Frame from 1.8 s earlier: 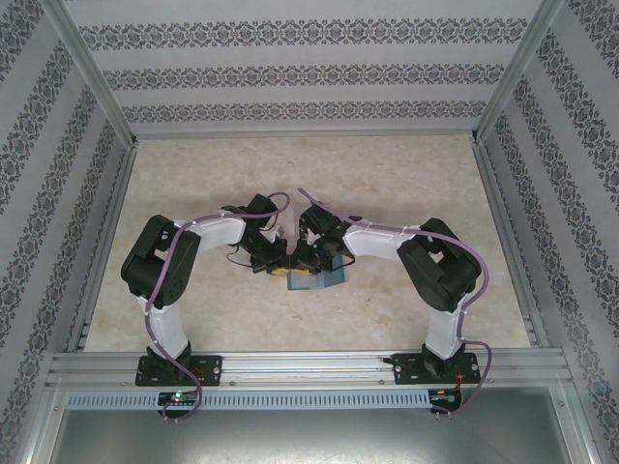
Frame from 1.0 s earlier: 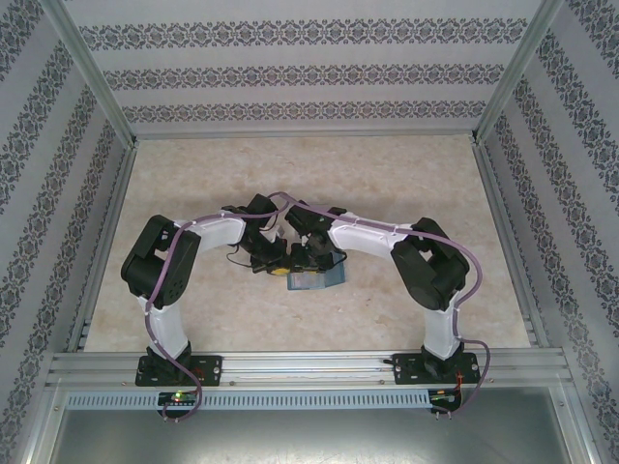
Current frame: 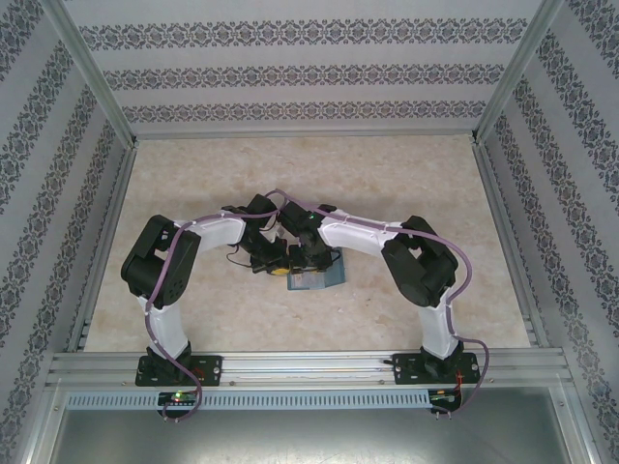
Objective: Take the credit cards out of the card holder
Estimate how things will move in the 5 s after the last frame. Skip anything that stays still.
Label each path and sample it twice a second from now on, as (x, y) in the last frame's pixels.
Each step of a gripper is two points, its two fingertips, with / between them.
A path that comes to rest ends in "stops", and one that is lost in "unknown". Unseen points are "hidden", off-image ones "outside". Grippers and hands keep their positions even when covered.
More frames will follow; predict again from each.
robot's left gripper: (288, 272)/(288, 272) (288, 272)/(288, 272) (287, 272)/(287, 272) (294, 271)/(294, 271) (301, 274)/(301, 274) (301, 273)/(301, 273) (309, 269)/(309, 269) (309, 272)/(309, 272) (306, 272)/(306, 272) stops
robot's right gripper: (300, 273)/(312, 272) (305, 272)/(310, 272) (307, 271)/(309, 271) (307, 269)/(308, 269) (315, 271)/(324, 270) (328, 269)/(340, 267) (335, 269)/(348, 267) (322, 263)/(328, 264) (315, 266)/(318, 267) (322, 270)/(326, 271) (324, 268)/(329, 269)

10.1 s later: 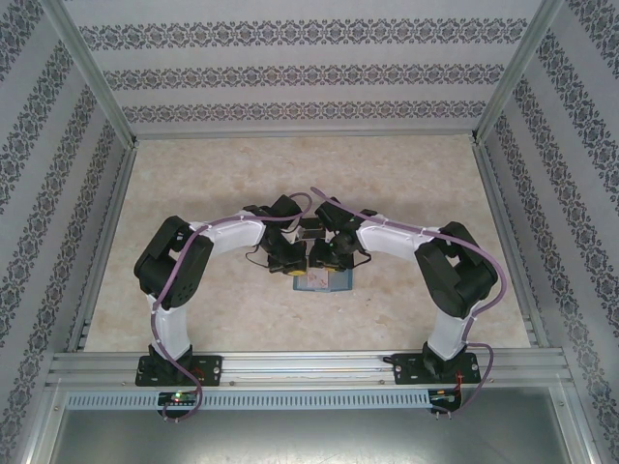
white card with pink pattern: (317, 272) (316, 272) (316, 272) (315, 273) (313, 272) (312, 271) (316, 271) (326, 271) stops
robot's right gripper: (315, 266)/(326, 268) (314, 263)/(325, 265) (318, 267)/(328, 270) (317, 267)/(325, 271) (316, 265)/(321, 268) (318, 265)/(319, 265) (324, 263)/(325, 263) (335, 262)/(335, 262) (340, 262)/(341, 262) (336, 261)/(337, 261) (330, 262)/(335, 263)

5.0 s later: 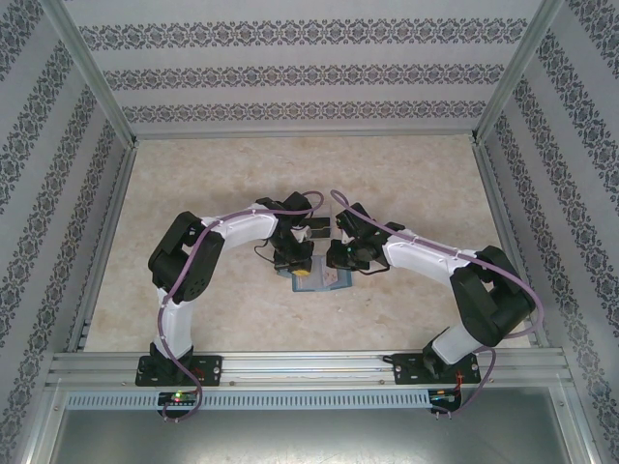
white card with pink pattern: (330, 271) (332, 267) (334, 263) (336, 259) hidden hidden hidden hidden hidden hidden hidden
robot's left gripper: (307, 274)/(307, 274) (307, 274)/(307, 274) (305, 271)/(305, 271) (297, 263)/(297, 263) (275, 255)/(275, 255) (270, 260)/(270, 260) (266, 256)/(266, 256) stops
robot's right gripper: (330, 262)/(335, 263) (329, 265)/(331, 265) (331, 262)/(332, 262) (334, 249)/(335, 249) (335, 237)/(336, 237) (326, 213)/(326, 212) (316, 203)/(316, 203) (315, 208)/(315, 207) (315, 215)/(315, 213) (313, 212)/(313, 207) (313, 202)/(313, 195)

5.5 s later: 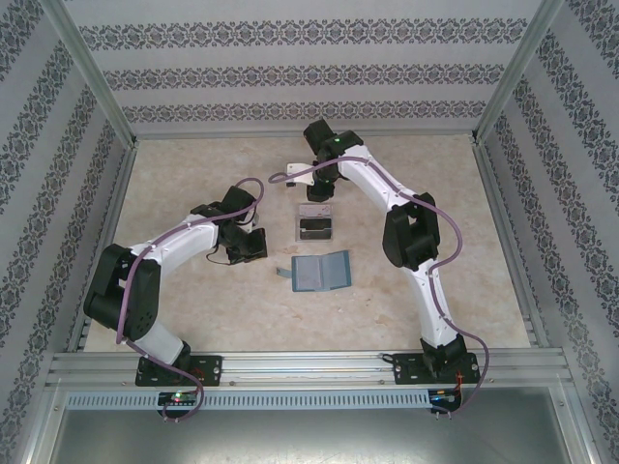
robot's left gripper: (263, 256)/(263, 256) (263, 258)/(263, 258) (264, 258)/(264, 258) (269, 256)/(269, 256) (277, 253)/(277, 253) (292, 266)/(292, 266) (292, 273)/(292, 273) stops
robot's right gripper: (313, 197)/(314, 190) (314, 203)/(315, 195) (314, 204)/(314, 197) (305, 201)/(307, 196) (309, 225)/(313, 223) (310, 258)/(315, 258) (297, 265)/(302, 266) (298, 276)/(302, 276) (299, 276)/(307, 276) (307, 276)/(317, 276) (313, 276)/(326, 274)

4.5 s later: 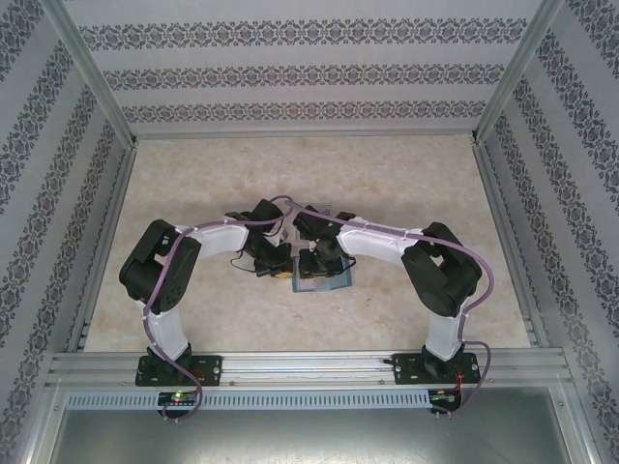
robot's left gripper: (291, 274)/(291, 274) (291, 274)/(291, 274) (291, 274)/(291, 274) (291, 274)/(291, 274) (291, 274)/(291, 274) (291, 275)/(291, 275) (294, 267)/(294, 267) (305, 268)/(305, 268) (307, 271)/(307, 271) stops
robot's right gripper: (307, 276)/(317, 276) (313, 276)/(326, 274) (319, 273)/(333, 271) (323, 273)/(327, 272) (326, 271)/(326, 271) (336, 273)/(340, 272) (345, 275)/(355, 274) (349, 277)/(356, 277) (326, 271)/(330, 271) (313, 269)/(318, 270) (313, 270)/(320, 272)

